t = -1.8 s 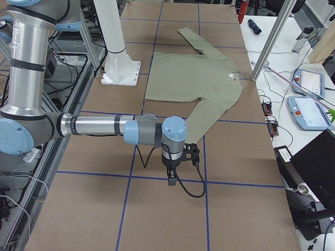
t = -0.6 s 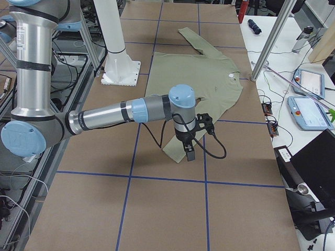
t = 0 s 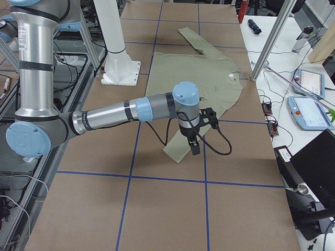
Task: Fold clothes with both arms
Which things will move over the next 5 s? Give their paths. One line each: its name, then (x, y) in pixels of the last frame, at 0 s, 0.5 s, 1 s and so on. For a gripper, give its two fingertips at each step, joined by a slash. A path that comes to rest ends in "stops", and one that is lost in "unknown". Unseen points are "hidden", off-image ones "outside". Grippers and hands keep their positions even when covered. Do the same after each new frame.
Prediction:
robot's right gripper: (189, 137)/(195, 154) (190, 134)/(194, 151) (190, 143)/(190, 157) (184, 148)/(184, 160) (180, 151)/(180, 162) (179, 153)/(179, 163) (179, 156)/(179, 166) (179, 157)/(179, 164) (181, 155)/(181, 155) (184, 141)/(183, 141) (196, 109)/(196, 109)

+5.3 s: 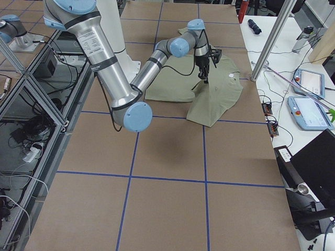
robot's left gripper: outside outside outside outside outside outside outside (197, 7)/(192, 11) (190, 17)/(184, 22) (184, 25)/(178, 29) (182, 28)/(176, 33)
robot's right gripper: (207, 83)/(207, 83) (221, 53)/(221, 54) (218, 48)/(218, 48) (214, 43)/(214, 43) (215, 41)/(214, 42) (216, 38)/(214, 43) (226, 39)/(224, 47) (236, 59)/(239, 69) (231, 91)/(236, 104) (218, 105)/(223, 118) (216, 107)/(221, 121)

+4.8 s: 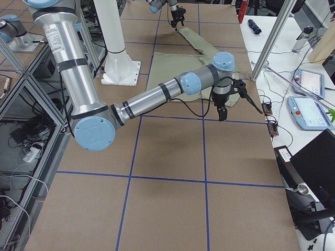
robot's left gripper: (183, 27)/(177, 32) (182, 29)/(177, 33) (179, 32)/(179, 32) (189, 29)/(189, 29) (209, 29)/(209, 29) (221, 38)/(221, 38) (218, 60)/(218, 60) (206, 76)/(206, 76) (203, 77)/(200, 79) (207, 67)/(202, 73) (209, 48)/(204, 53)
robot's right gripper: (217, 106)/(221, 120) (216, 107)/(221, 121) (216, 107)/(221, 121) (214, 111)/(218, 125) (211, 118)/(214, 132) (210, 121)/(213, 135) (210, 121)/(213, 136) (210, 122)/(213, 137) (210, 121)/(213, 136) (212, 111)/(218, 124) (211, 86)/(217, 96)

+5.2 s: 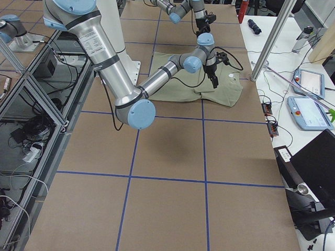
robot's left gripper: (208, 41)/(203, 46) (206, 35)/(200, 39) (205, 35)/(199, 39) (205, 35)/(199, 39) (205, 35)/(199, 39) (205, 35)/(199, 39) (205, 35)/(199, 39) (205, 35)/(199, 39) (205, 35)/(199, 39) (205, 35)/(199, 39) (200, 34)/(196, 37)
robot's right gripper: (210, 79)/(216, 89) (209, 75)/(213, 82) (208, 77)/(210, 82) (206, 81)/(207, 84) (205, 82)/(206, 85) (205, 85)/(205, 85) (207, 85)/(207, 85) (208, 94)/(208, 94) (210, 96)/(210, 96) (213, 92)/(214, 93) (206, 81)/(209, 89)

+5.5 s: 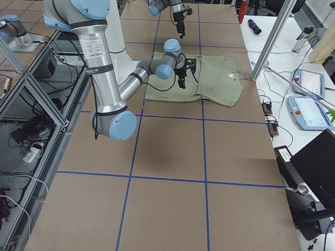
robot's left gripper: (184, 37)/(182, 39) (167, 47)/(167, 49) (158, 51)/(158, 52) (156, 53)/(157, 54) (157, 54)/(157, 56) (157, 55)/(157, 56) (157, 53)/(157, 53) (158, 50)/(158, 50) stops
robot's right gripper: (186, 77)/(185, 88) (164, 80)/(160, 91) (159, 82)/(155, 94) (159, 82)/(155, 94) (160, 82)/(156, 94) (159, 83)/(156, 94) (158, 87)/(154, 96) (153, 90)/(148, 98) (150, 94)/(145, 100) (148, 95)/(144, 101) (147, 96)/(143, 101)

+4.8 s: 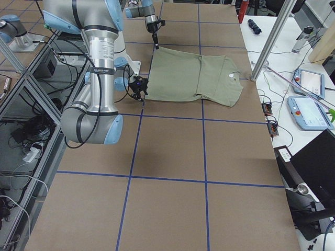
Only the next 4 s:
olive green long-sleeve shirt: (192, 78) (190, 76) (188, 74) (186, 72) (186, 73) (187, 74) (188, 75) (190, 76) (191, 76)
robot's left gripper: (158, 50)/(158, 50) (158, 50)/(158, 50) (157, 49)/(157, 49) (151, 33)/(151, 33) (150, 23)/(150, 23) (171, 34)/(171, 34) (189, 36)/(189, 36) (200, 47)/(200, 48) (203, 51)/(203, 51)
robot's right gripper: (147, 95)/(143, 101) (146, 96)/(144, 99) (148, 95)/(148, 95) (143, 75)/(143, 75) (143, 61)/(143, 62) (166, 65)/(166, 65) (185, 69)/(185, 69) (206, 81)/(206, 81) (213, 87)/(213, 87)

